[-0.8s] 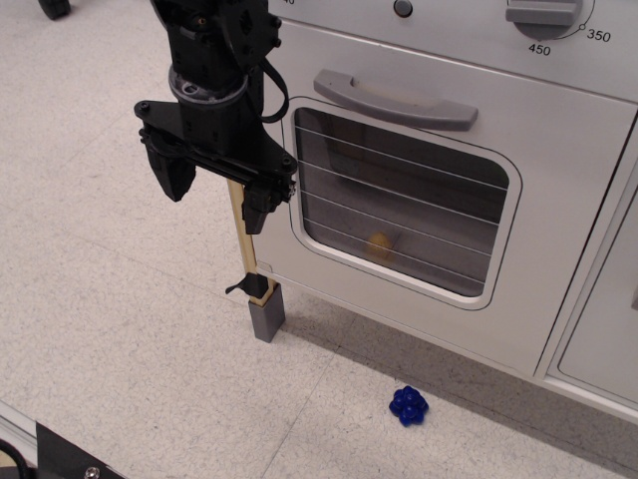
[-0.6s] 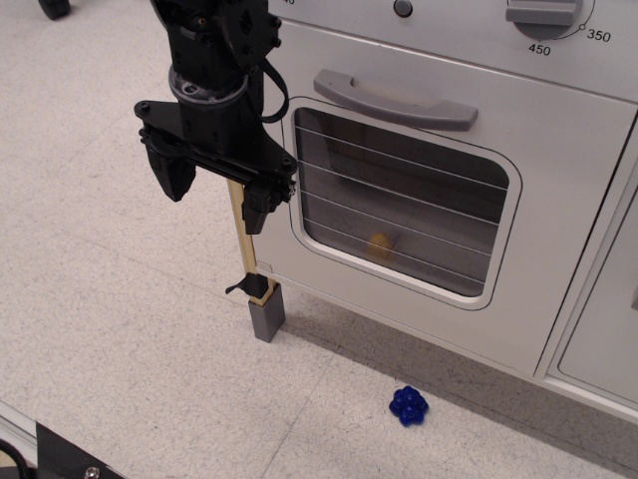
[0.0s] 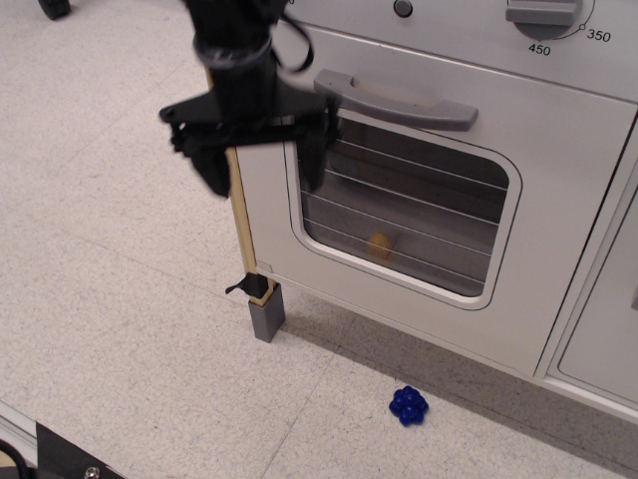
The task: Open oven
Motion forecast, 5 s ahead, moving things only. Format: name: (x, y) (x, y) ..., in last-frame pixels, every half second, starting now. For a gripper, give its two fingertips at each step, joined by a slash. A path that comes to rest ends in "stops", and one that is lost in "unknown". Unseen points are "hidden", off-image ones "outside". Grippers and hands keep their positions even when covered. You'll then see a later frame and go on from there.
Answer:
white oven door with window and gray handle: (411, 190) (411, 190) (411, 190) (410, 191) (407, 200) (393, 219) (385, 228) (385, 229) (386, 229) (376, 236) (334, 261)
black robot gripper: (222, 196)/(313, 190) (275, 164)/(342, 128) (321, 150)/(368, 96) (345, 157)/(388, 100) (344, 178)/(392, 114) (307, 193)/(364, 133) (263, 168)/(333, 123) (275, 117)/(354, 76) (362, 155)/(445, 116) (382, 215)/(471, 164) (286, 250)/(386, 208)

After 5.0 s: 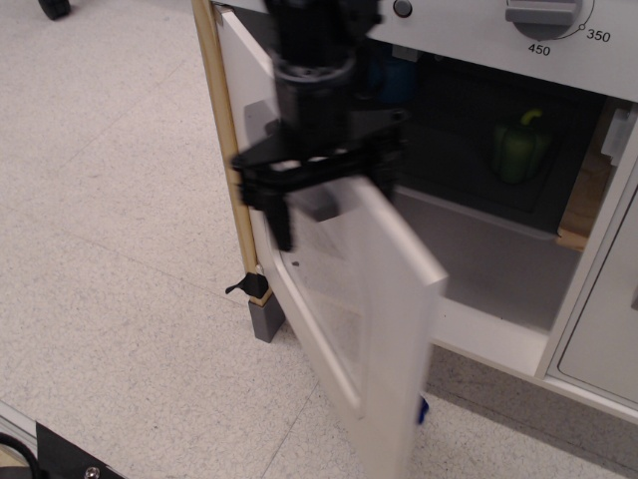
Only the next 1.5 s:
white oven door with window and gray handle: (334, 261) (222, 278) (160, 280) (135, 277)
black robot gripper: (286, 250)/(386, 208) (127, 232)/(221, 232) (52, 215)/(133, 233) (26, 198)/(102, 216)

